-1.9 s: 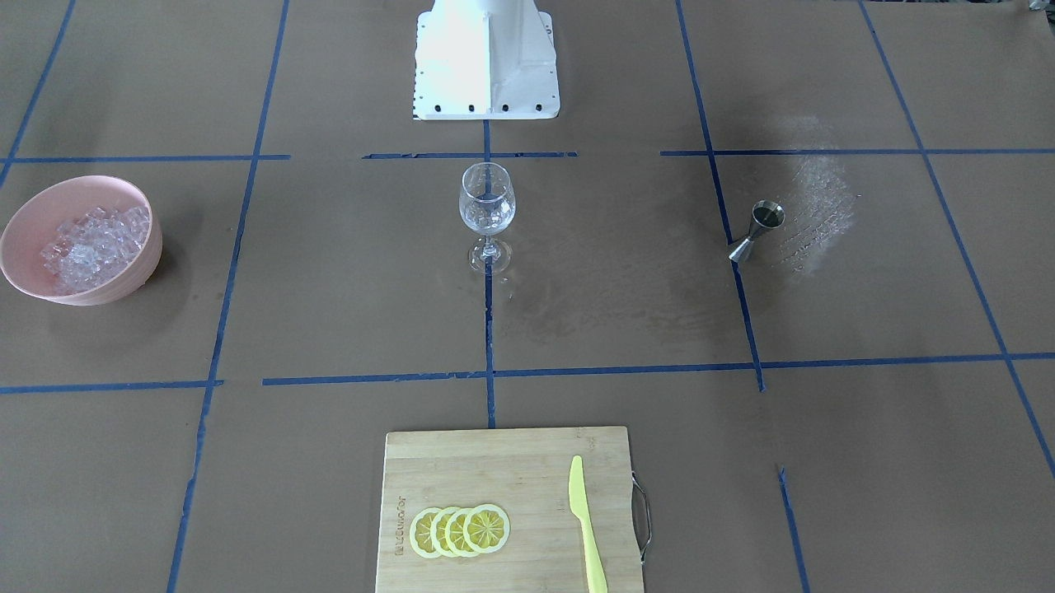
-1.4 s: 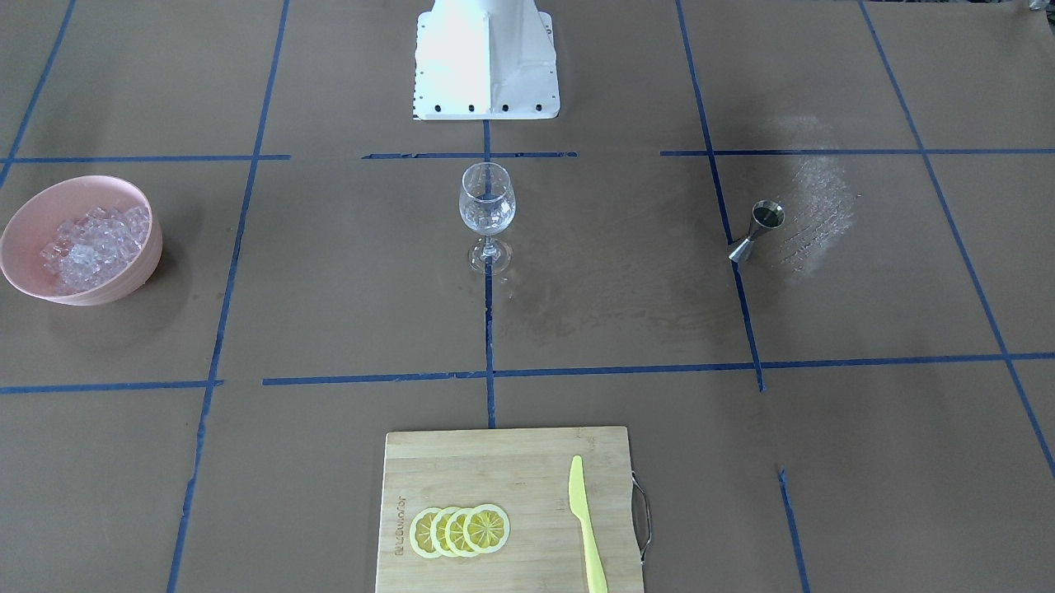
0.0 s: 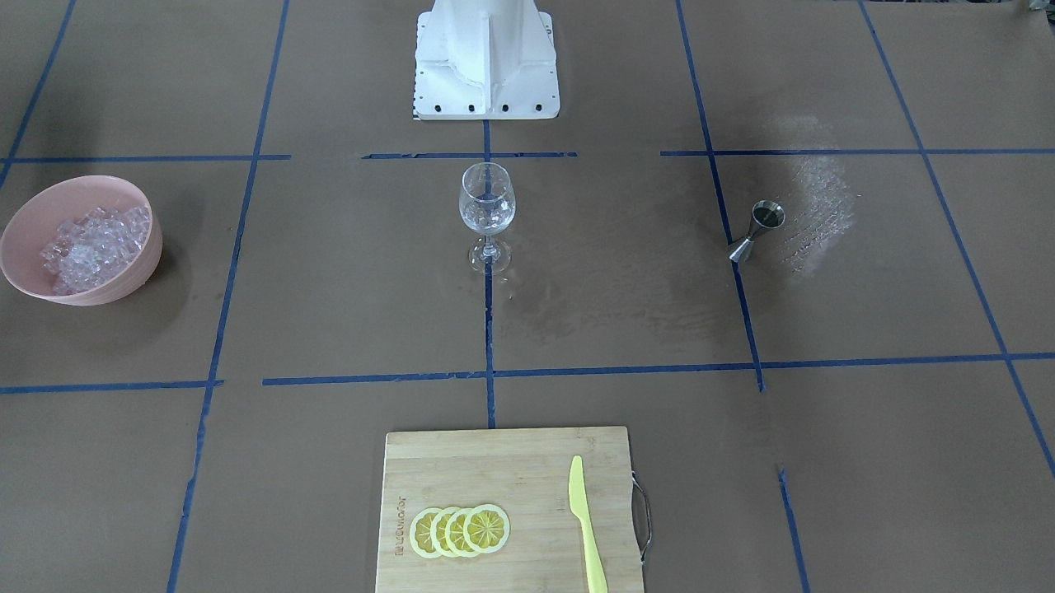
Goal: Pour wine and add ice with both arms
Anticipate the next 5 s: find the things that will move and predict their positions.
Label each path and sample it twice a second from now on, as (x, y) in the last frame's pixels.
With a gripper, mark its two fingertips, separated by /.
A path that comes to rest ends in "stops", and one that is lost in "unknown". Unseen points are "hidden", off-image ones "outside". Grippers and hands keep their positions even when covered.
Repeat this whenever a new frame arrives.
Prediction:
robot's left gripper: outside outside/(1029, 189) (973, 241)/(904, 211) (891, 235)/(825, 215) (842, 218)/(778, 205) (807, 215)/(747, 205) (790, 231)/(733, 224) (779, 242)/(727, 236) (763, 246)/(733, 242) stops

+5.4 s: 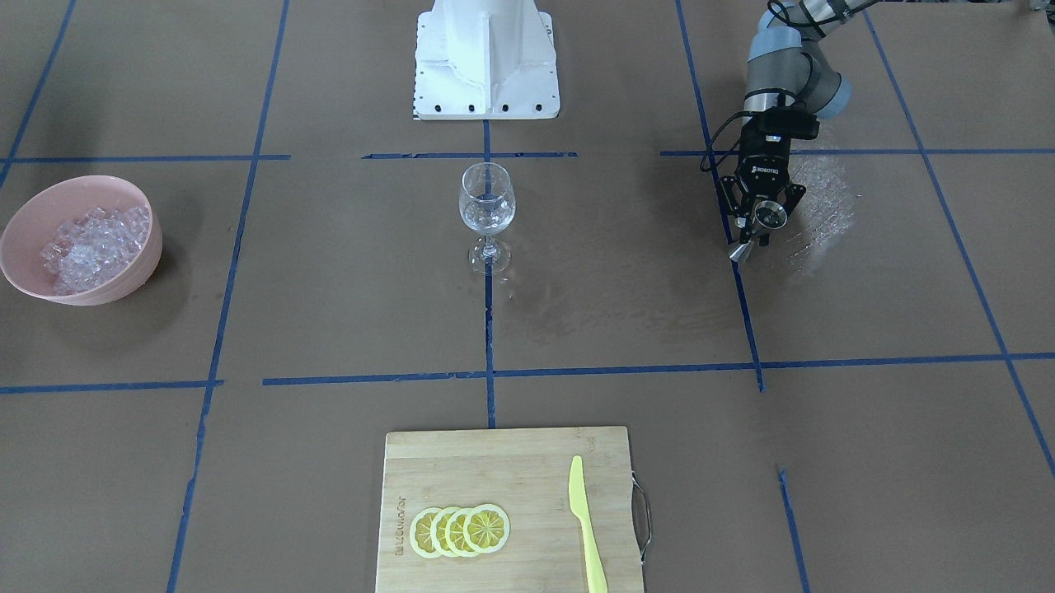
steel jigger: (757, 231) (752, 216) (747, 201) (733, 189) (710, 178) (675, 175) (630, 177) (586, 180) (560, 177) (548, 170) (542, 164)
robot's left gripper: (763, 245)/(745, 243) (762, 244)/(750, 243) (757, 228)/(744, 225) (733, 200)/(718, 197) (716, 194)/(701, 192) (672, 190)/(657, 188) (612, 192)/(597, 189) (585, 200)/(571, 198) (563, 199)/(550, 199) (550, 185)/(539, 188) (552, 178)/(543, 183)

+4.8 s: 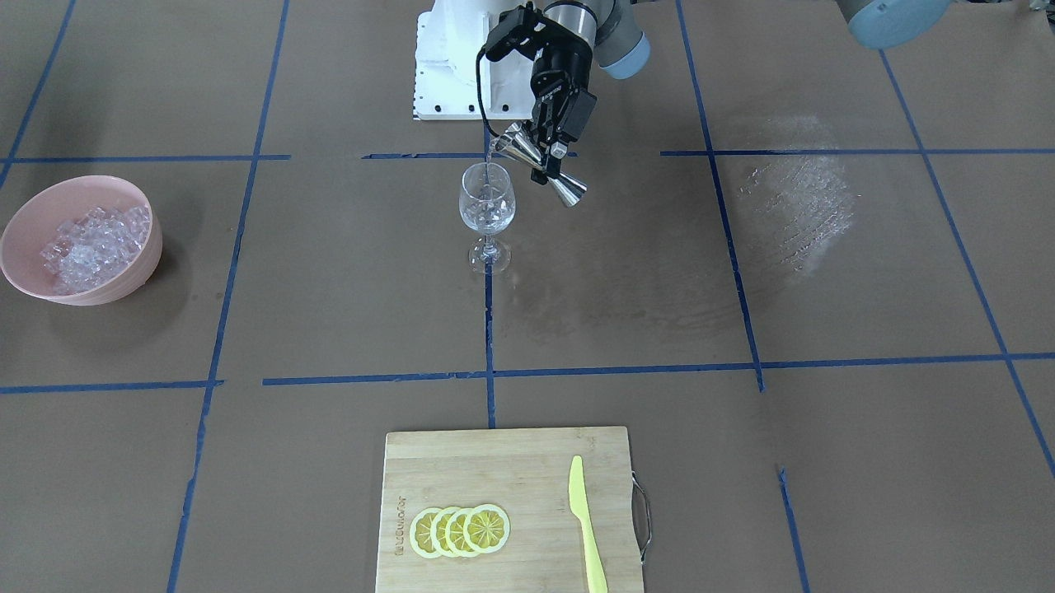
steel jigger: (541, 165) (546, 162) (546, 159) (544, 156) (545, 148) (548, 139) (550, 130) (583, 134) (630, 145) (661, 136) (691, 126)
robot's left gripper: (550, 180)/(541, 184) (555, 176)/(548, 182) (558, 172)/(553, 180) (553, 168)/(551, 176) (552, 162)/(554, 171) (548, 147)/(552, 158) (560, 139)/(559, 150) (572, 142)/(568, 153) (636, 157)/(630, 166) (712, 161)/(704, 169) (725, 148)/(715, 156)

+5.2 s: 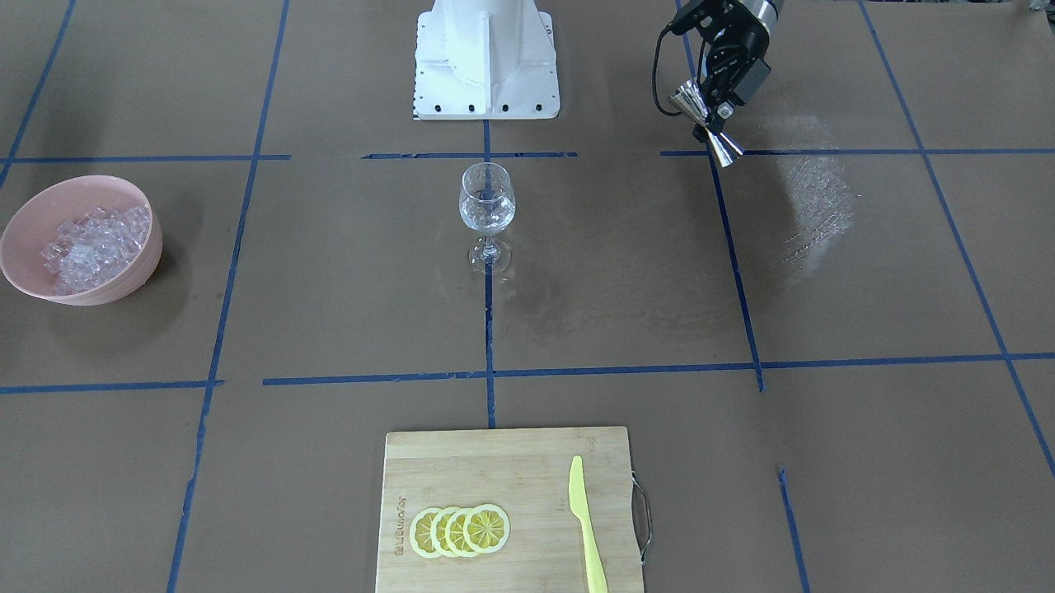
steel jigger: (705, 122) (710, 114) (715, 106) (720, 97) (712, 102) (735, 102) (763, 102) (793, 108) (839, 155) (885, 202) (915, 232)
robot's left gripper: (710, 132)/(699, 138) (688, 108)/(674, 106) (710, 115)/(696, 112) (722, 117)/(708, 114) (721, 122)/(706, 122) (708, 117)/(691, 120) (751, 122)/(732, 126) (815, 120)/(792, 130) (869, 161)/(846, 175) (901, 238)/(880, 243) (904, 253)/(885, 245)

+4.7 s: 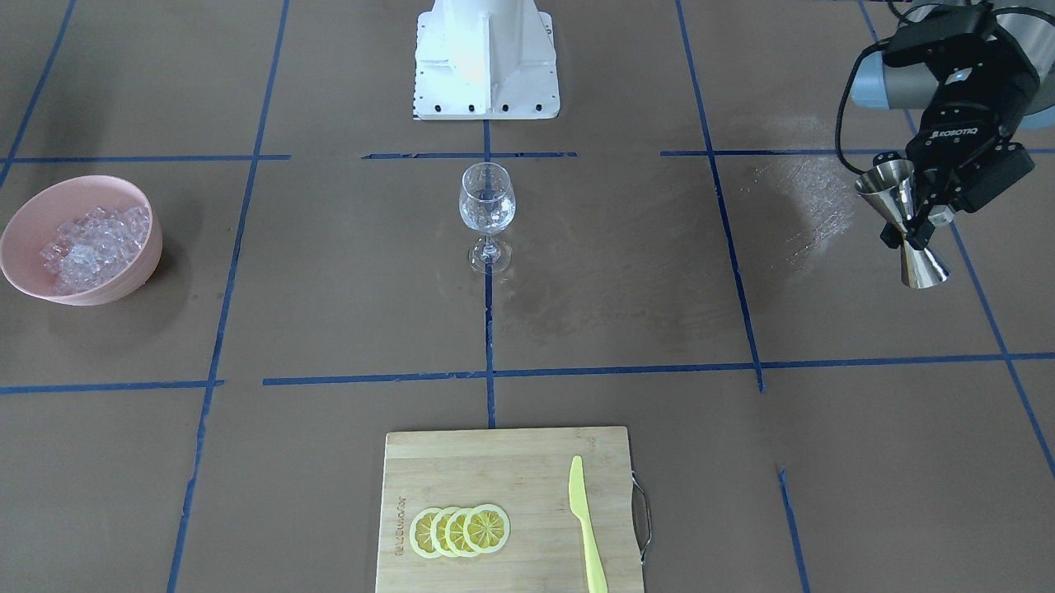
steel jigger: (902, 219) (922, 239) (943, 259) (928, 271) (881, 276) (831, 268) (807, 261) (784, 255) (774, 253) stops
robot's left gripper: (910, 248)/(889, 246) (902, 263)/(884, 253) (945, 287)/(927, 278) (922, 298)/(906, 290) (873, 297)/(859, 291) (826, 287)/(812, 282) (799, 283)/(786, 278) (777, 273)/(765, 268) (768, 270)/(756, 265) stops

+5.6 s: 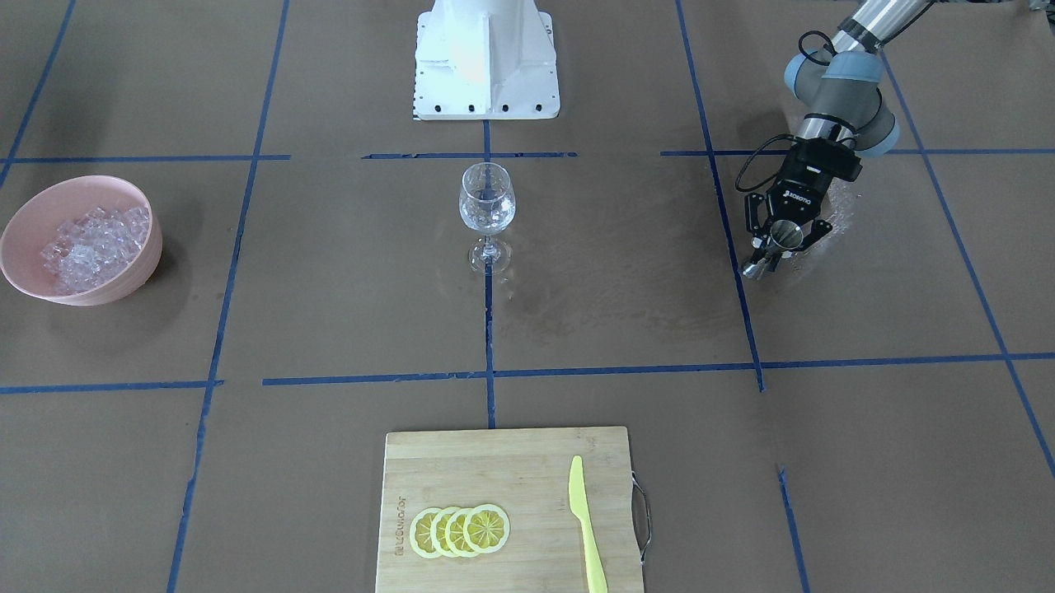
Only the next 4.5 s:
robot's left gripper: (769, 271)/(753, 264) (775, 270)/(751, 260) (797, 260)/(745, 237) (805, 241)/(750, 215) (847, 255)/(784, 230) (999, 292)/(921, 271) outside/(1024, 274) outside outside outside
robot's right gripper: outside outside outside outside outside outside outside outside outside (79, 225)/(15, 231)

